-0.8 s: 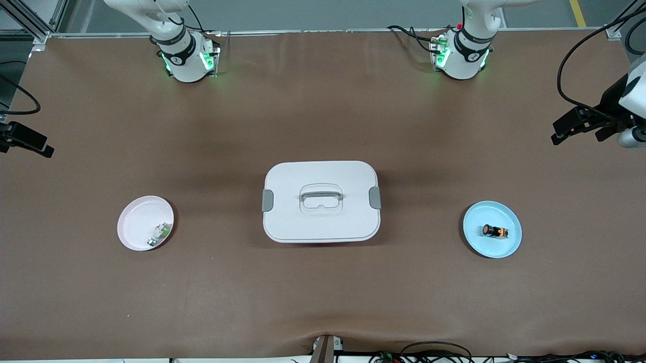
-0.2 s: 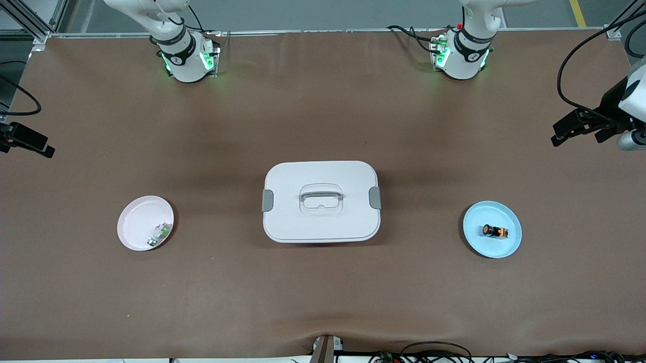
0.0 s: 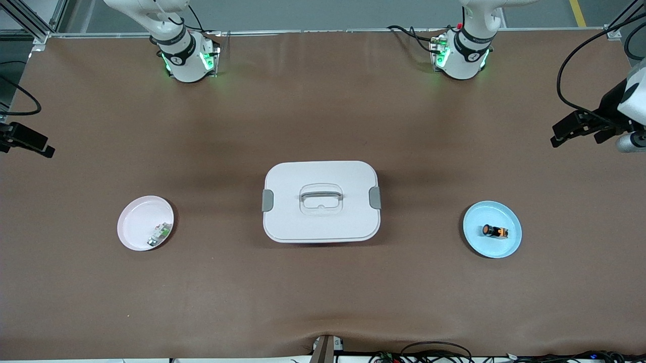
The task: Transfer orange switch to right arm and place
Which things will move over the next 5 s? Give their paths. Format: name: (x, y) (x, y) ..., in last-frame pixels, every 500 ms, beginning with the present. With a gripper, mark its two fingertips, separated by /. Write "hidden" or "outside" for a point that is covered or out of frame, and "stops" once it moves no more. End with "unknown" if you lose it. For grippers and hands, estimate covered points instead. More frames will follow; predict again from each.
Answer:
robot's left gripper: (554, 145)/(594, 141) (530, 169)/(566, 168) (510, 201)/(543, 204) (498, 214)/(528, 220) (500, 220)/(528, 226) (492, 222)/(518, 227) (487, 225)/(512, 230) (486, 229)/(511, 234) (484, 230)/(508, 235) (482, 230)/(506, 234) (483, 232)/(501, 235)
robot's right gripper: (10, 149)/(51, 153) (9, 148)/(49, 153) (6, 149)/(46, 155) outside/(33, 157) (1, 159)/(36, 167) (2, 162)/(42, 168) (23, 137)/(63, 141) (15, 143)/(57, 146) (12, 146)/(51, 150) (5, 151)/(48, 152) (2, 153)/(46, 153)

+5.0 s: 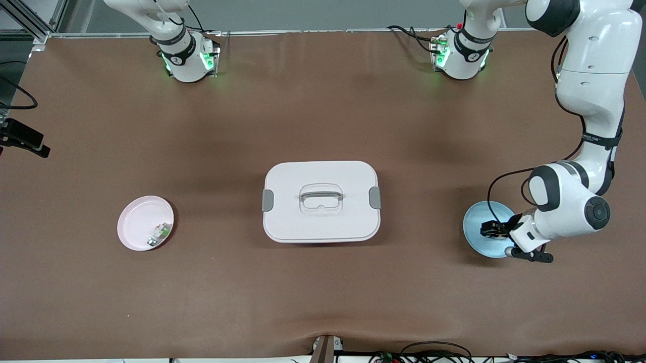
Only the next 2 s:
orange and black switch: (495, 232) (507, 211) (512, 187) (487, 153) (426, 129)
robot's left gripper: (483, 232)/(501, 235) (499, 219)/(519, 217) (507, 192)/(523, 182) (478, 164)/(489, 148) (409, 149)/(418, 127)
robot's right gripper: (2, 153)/(46, 153) (5, 153)/(49, 154) (4, 155)/(47, 156) outside/(39, 158) (10, 167)/(52, 168)

